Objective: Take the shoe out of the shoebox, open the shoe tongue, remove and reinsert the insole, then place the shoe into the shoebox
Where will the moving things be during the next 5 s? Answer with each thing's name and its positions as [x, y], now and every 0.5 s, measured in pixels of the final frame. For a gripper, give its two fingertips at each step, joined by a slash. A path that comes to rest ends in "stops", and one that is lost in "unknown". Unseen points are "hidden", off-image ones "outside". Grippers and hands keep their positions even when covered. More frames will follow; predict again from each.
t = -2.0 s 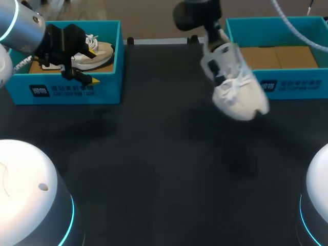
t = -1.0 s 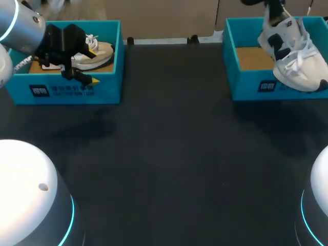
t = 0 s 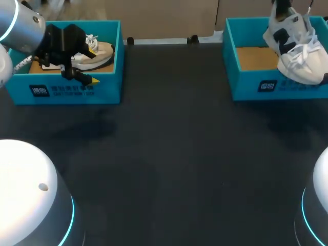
beige and white sneaker: [300, 47] [315, 46] [322, 46] [323, 47] [318, 53] [310, 45] [302, 37] [297, 32] [296, 32] [293, 39] [293, 44]
robot's right gripper: [281, 17]/[279, 14] [309, 18]/[309, 16] outside outside outside outside outside outside outside outside outside

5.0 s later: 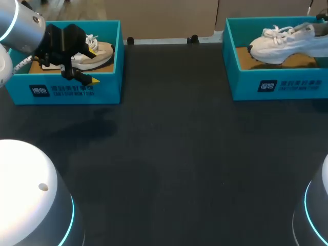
beige and white sneaker: [293, 44] [291, 50] [289, 55] [289, 59] [289, 62] [289, 65] [289, 68] stops
robot's right gripper: outside outside outside outside outside outside [327, 70]/outside [323, 68]/outside [318, 56]/outside [313, 51]/outside [309, 55]/outside

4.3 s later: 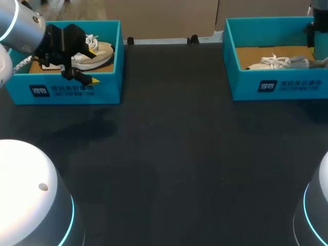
robot's left gripper: [94, 58]/[97, 81] [94, 58]/[97, 81] [94, 58]/[97, 81] [88, 46]/[81, 71] [79, 39]/[63, 62] [79, 39]/[60, 58] [72, 40]/[50, 55] [60, 44]/[36, 47] [53, 43]/[29, 42] stops
robot's right gripper: [314, 52]/outside [310, 52]/outside [306, 58]/outside stops

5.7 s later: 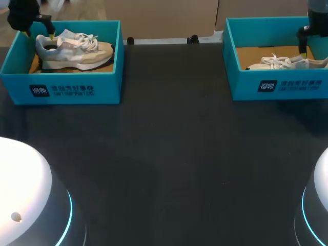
beige and white sneaker: [74, 52] [74, 52] [74, 52] [74, 52] [73, 52] [70, 51] [62, 39] [54, 25] [53, 24] [52, 24] [52, 18]
robot's left gripper: [51, 38]/[31, 36] [42, 38]/[26, 37] [44, 42]/[29, 41] [45, 48]/[31, 47] [45, 52]/[35, 52] [41, 52]/[38, 52] [36, 42]/[33, 42] [24, 27]/[21, 27] [22, 26]/[19, 26] [22, 26]/[18, 26] [16, 19]/[12, 19]

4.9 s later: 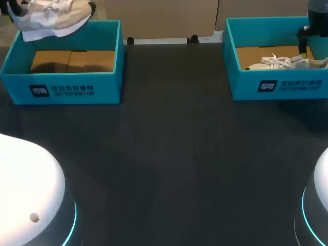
beige and white sneaker: [51, 18] [54, 14] [68, 17] [85, 23] [103, 34] [122, 46] [148, 65] [163, 79] [173, 91] [177, 95] [179, 102]
robot's left gripper: [16, 20]/[13, 20] [17, 15]/[13, 15] [29, 18]/[25, 17] [43, 21]/[38, 21] [58, 29]/[53, 28] [74, 43]/[70, 42] [98, 61]/[93, 60] [116, 76]/[111, 75] [123, 88]/[118, 87] [124, 88]/[120, 87] [127, 96]/[122, 96]

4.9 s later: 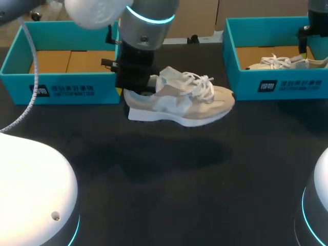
beige and white sneaker: [178, 100] [183, 112] [186, 130] [183, 143] [181, 152] [178, 156] stops
robot's left gripper: [125, 93]/[121, 92] [130, 109]/[125, 109] [136, 129]/[131, 129] [134, 144]/[129, 144] [136, 150]/[132, 150] [132, 157]/[128, 157] [141, 156]/[124, 157] [150, 143]/[122, 149] [144, 131]/[118, 143] [130, 126]/[105, 143] [114, 130]/[93, 152]

